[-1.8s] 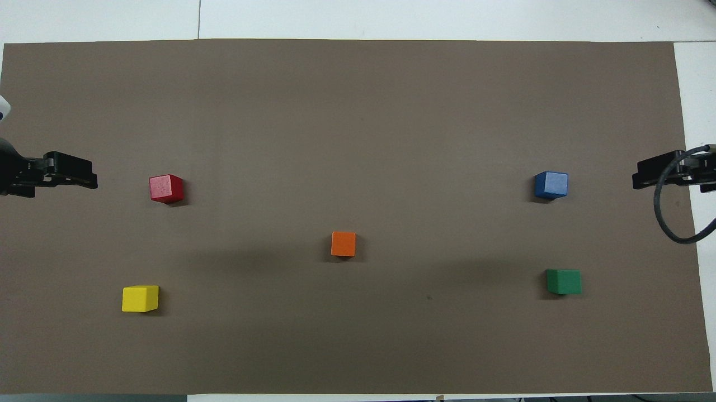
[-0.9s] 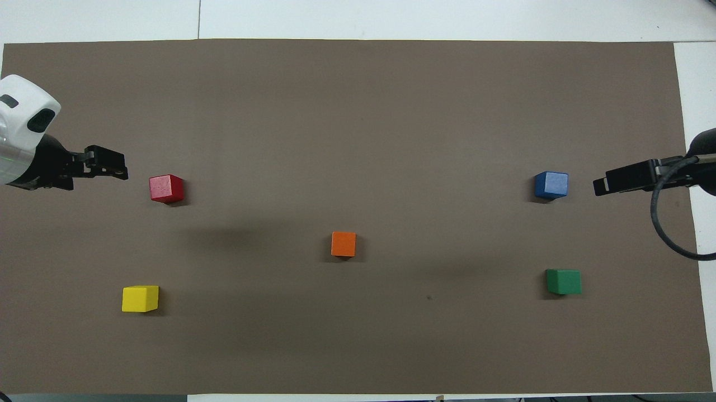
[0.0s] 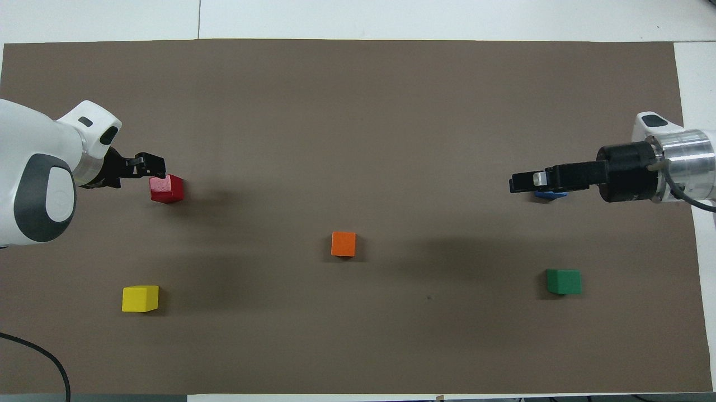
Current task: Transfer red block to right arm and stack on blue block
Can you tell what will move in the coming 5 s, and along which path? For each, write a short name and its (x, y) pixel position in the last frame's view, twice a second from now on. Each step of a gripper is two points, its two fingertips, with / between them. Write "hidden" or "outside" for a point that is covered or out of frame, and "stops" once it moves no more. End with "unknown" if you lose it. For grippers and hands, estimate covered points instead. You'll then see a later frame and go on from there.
red block: (167, 189) (167, 189) (167, 189) (167, 189) (169, 189) (185, 175) (217, 161) (271, 162) (340, 172) (365, 184) (371, 186)
robot's left gripper: (160, 171)/(118, 181) (172, 181)/(132, 189) (187, 185)/(148, 191) (185, 189)/(154, 194) (181, 186)/(160, 196) (199, 160)/(190, 186) (220, 136)/(222, 166) (281, 149)/(286, 178) (348, 151)/(356, 184) (374, 165)/(384, 197) (377, 167)/(388, 198)
robot's right gripper: (510, 186)/(512, 183) (453, 198)/(476, 190) (423, 212)/(459, 202) (401, 209)/(438, 199) (396, 190)/(430, 179) (379, 186)/(411, 174) (373, 186)/(404, 174) (373, 186)/(404, 174) (368, 187)/(399, 176) (363, 186)/(392, 176) (361, 185)/(390, 175)

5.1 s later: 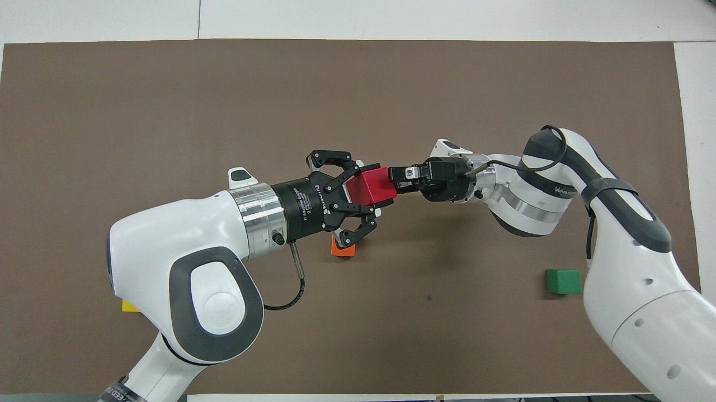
red block: (371, 186) (373, 186) (372, 186) (367, 179) (368, 163) (381, 145) (432, 123) (489, 134) (531, 154) (568, 170) (574, 170)
robot's left gripper: (377, 166)/(389, 196) (378, 165)/(391, 196) (377, 165)/(390, 195) (317, 139)/(343, 186) (253, 127)/(271, 177) (232, 149)/(229, 198) (179, 167)/(149, 204) (132, 194)/(82, 211) (107, 184)/(50, 193) (121, 193)/(65, 199) (117, 200)/(61, 208)
robot's right gripper: (358, 184)/(388, 174) (353, 182)/(370, 176) (352, 182)/(369, 176) (350, 173)/(364, 167) (353, 156)/(364, 150) (373, 144)/(372, 134) (433, 122)/(419, 110) (499, 131)/(474, 125) (575, 172)/(547, 169) (576, 165)/(550, 163) (579, 169)/(556, 166)

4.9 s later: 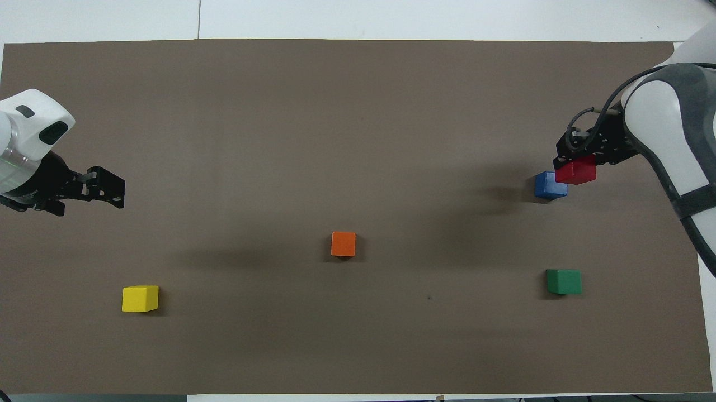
red block: (575, 169) (572, 175) (567, 178) stops
robot's left gripper: (118, 201)/(61, 208) (117, 193)/(61, 201) (116, 190)/(60, 200) (117, 190)/(61, 200) (117, 190)/(61, 200) (120, 185)/(65, 196) (109, 183)/(53, 194) (105, 184)/(48, 196) (105, 177)/(48, 189) stops
robot's right gripper: (581, 167)/(557, 164) (579, 174)/(556, 171) (572, 179)/(550, 174) (568, 180)/(546, 175) (567, 180)/(545, 175) (569, 180)/(546, 175) (569, 179)/(547, 175) (571, 181)/(545, 175) (583, 174)/(544, 166) (610, 152)/(564, 146) (671, 166)/(613, 161)

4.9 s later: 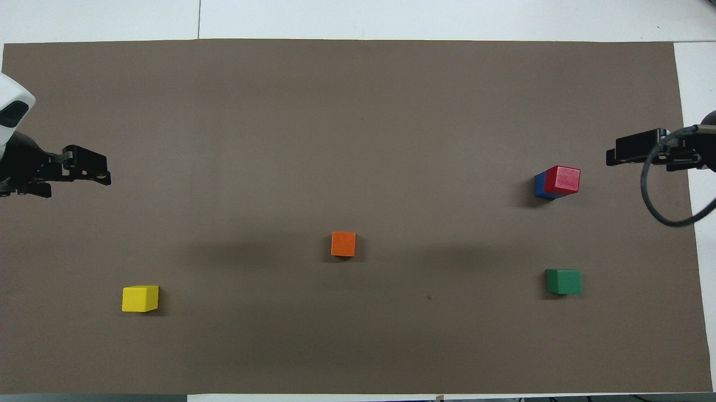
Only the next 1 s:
robot's right gripper: (666, 162)/(609, 157) (708, 180)/(643, 177) (709, 181)/(643, 178)

